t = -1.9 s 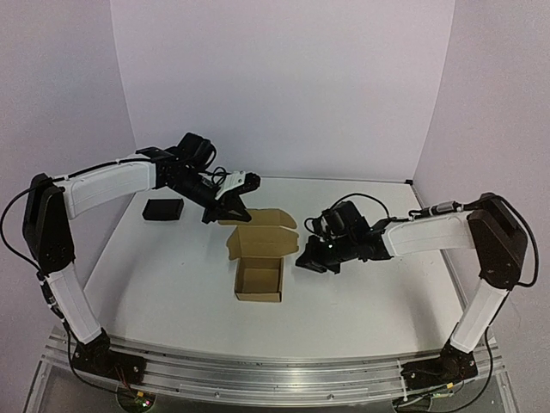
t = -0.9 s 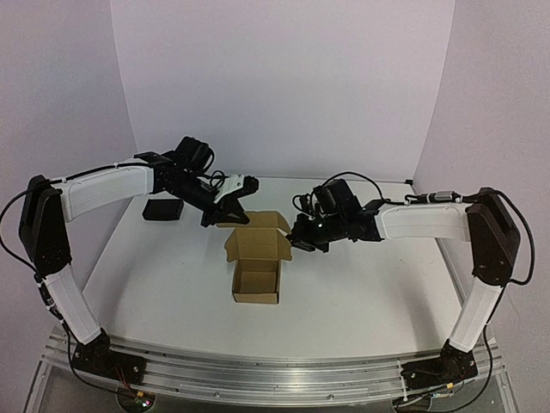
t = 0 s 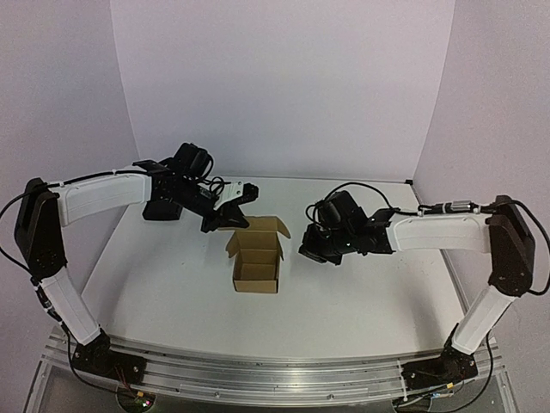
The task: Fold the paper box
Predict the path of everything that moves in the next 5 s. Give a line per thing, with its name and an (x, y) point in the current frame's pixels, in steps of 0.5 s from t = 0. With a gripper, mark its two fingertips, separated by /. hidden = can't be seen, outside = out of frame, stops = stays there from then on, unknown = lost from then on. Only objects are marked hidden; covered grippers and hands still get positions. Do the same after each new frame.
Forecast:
brown cardboard box: (257, 254) (254, 256) (253, 257) (253, 257) (254, 258) (255, 257) (254, 257) (253, 256) (253, 255) (248, 257) (248, 261)
robot's left gripper: (247, 225)/(247, 225) (247, 223)/(247, 223) (246, 224)/(246, 224) (247, 224)/(247, 224) (247, 225)/(247, 226) (247, 224)/(247, 228) (220, 185)/(219, 203) (227, 216)/(227, 222) (235, 230)/(235, 235) (218, 221)/(217, 226) (220, 239)/(221, 243)
robot's right gripper: (302, 250)/(302, 250) (276, 224)/(276, 224) (273, 220)/(286, 220) (257, 233)/(274, 216) (261, 221)/(271, 208) (271, 233)/(275, 229) (271, 233)/(273, 230) (270, 231)/(273, 228) stops

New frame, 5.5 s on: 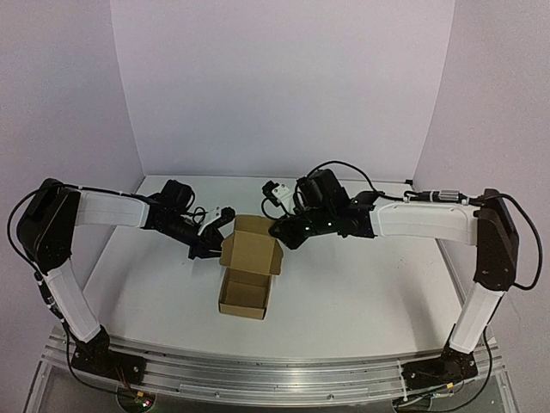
brown cardboard box: (249, 265) (244, 267) (264, 250) (269, 247) (267, 245) (262, 243) (259, 241) (257, 240) (256, 246) (256, 253) (261, 218)
robot's left gripper: (231, 250)/(231, 255) (231, 247)/(231, 251) (222, 226)/(226, 236) (245, 257)/(239, 280) (253, 267)/(250, 279) (251, 269)/(249, 277) (237, 248)/(234, 265) (239, 264)/(238, 269) (244, 276)/(244, 277) (245, 271)/(244, 272) (250, 247)/(249, 247)
robot's right gripper: (270, 232)/(273, 230) (268, 232)/(269, 230) (294, 229)/(295, 229) (303, 229)/(303, 229) (296, 236)/(302, 237) (277, 232)/(286, 235) (279, 232)/(287, 235) (275, 228)/(283, 231) (263, 225)/(271, 229) (252, 209)/(272, 212) (283, 144)/(312, 133)

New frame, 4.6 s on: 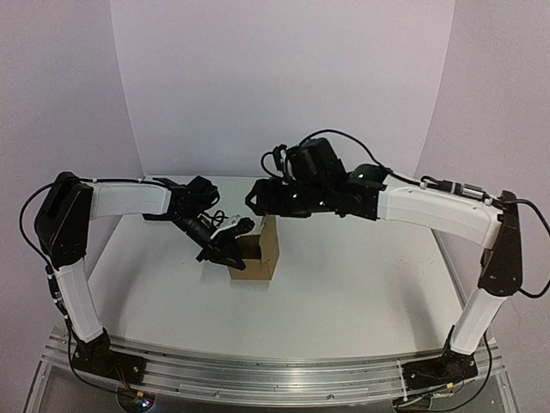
brown cardboard box: (257, 251) (262, 213) (269, 206) (267, 202) (267, 201) (271, 197) (269, 194) (263, 189) (245, 251) (241, 275) (242, 274)
robot's left gripper: (245, 266)/(245, 267) (250, 243)/(250, 244) (257, 231)/(256, 232) (257, 230)/(256, 231) (257, 230)/(256, 231) (260, 231)/(259, 232) (261, 224)/(260, 225) (253, 219)/(253, 220) (225, 283)/(224, 284) (219, 303)/(217, 304) (229, 285)/(213, 297)
robot's right gripper: (247, 201)/(274, 203) (283, 150)/(313, 138) (261, 211)/(291, 188) (264, 213)/(291, 186) (279, 197)/(306, 170) (267, 190)/(302, 171) (255, 203)/(288, 182) (285, 186)/(311, 166) (301, 227)/(319, 215) (273, 301)/(285, 275) (259, 290)/(272, 262)

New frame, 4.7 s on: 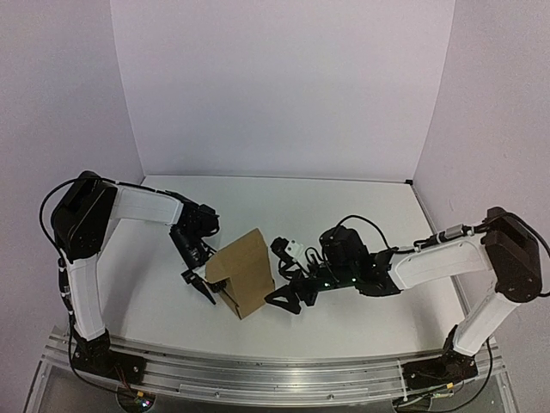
robot's left gripper: (227, 295)/(216, 303) (229, 277)/(212, 291) (217, 252)/(201, 272) (193, 255)/(190, 262) (216, 293)/(213, 300) (225, 281)/(223, 288) (223, 280)/(222, 287) (212, 274)/(210, 284) (208, 271)/(204, 285) (227, 218)/(225, 238) (219, 214)/(223, 229)
robot's right gripper: (266, 299)/(280, 272) (257, 291)/(271, 263) (256, 290)/(269, 263) (254, 285)/(265, 264) (252, 281)/(263, 263) (251, 276)/(262, 263) (249, 275)/(261, 265) (251, 282)/(266, 275) (257, 275)/(277, 265) (255, 282)/(281, 277) (265, 286)/(293, 280)

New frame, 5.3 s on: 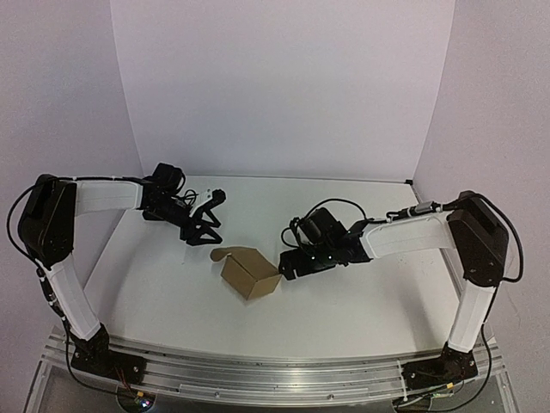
brown cardboard box: (249, 271) (246, 290) (244, 292) (247, 290) (253, 290) (253, 290) (253, 289) (253, 290) (253, 291) (255, 299) (255, 303)
robot's left gripper: (219, 225)/(220, 241) (214, 237)/(213, 254) (218, 247)/(214, 263) (223, 274)/(215, 291) (218, 266)/(207, 291) (239, 285)/(227, 310) (243, 286)/(231, 309) (237, 275)/(226, 298) (239, 274)/(226, 297) (243, 284)/(228, 308) (244, 293)/(229, 314)
robot's right gripper: (280, 269)/(308, 262) (280, 250)/(306, 240) (275, 308)/(301, 303) (274, 287)/(299, 286) (297, 287)/(320, 287) (281, 286)/(295, 288) (282, 293)/(293, 295) (287, 277)/(298, 279) (281, 283)/(292, 285) (276, 299)/(287, 301) (276, 300)/(288, 302)

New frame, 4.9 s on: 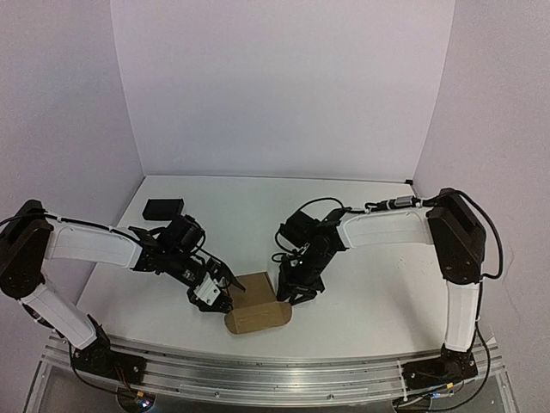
brown cardboard box: (255, 304) (253, 300) (252, 299) (251, 299) (251, 299) (249, 296) (250, 295) (249, 294) (249, 294) stops
robot's left gripper: (244, 289)/(229, 311) (244, 291)/(229, 314) (231, 281)/(215, 304) (213, 300)/(213, 301) (225, 318)/(224, 320) (230, 319)/(228, 322) (228, 318)/(227, 319) (224, 312)/(223, 314) (222, 296)/(214, 307) (226, 280)/(218, 294) (229, 276)/(221, 291)
robot's right gripper: (277, 302)/(289, 304) (274, 301)/(289, 302) (293, 294)/(309, 294) (297, 309)/(299, 309) (281, 315)/(281, 315) (274, 319)/(274, 319) (277, 316)/(277, 316) (279, 314)/(279, 314) (282, 316)/(282, 316) (278, 312)/(278, 312) (271, 310)/(271, 310)

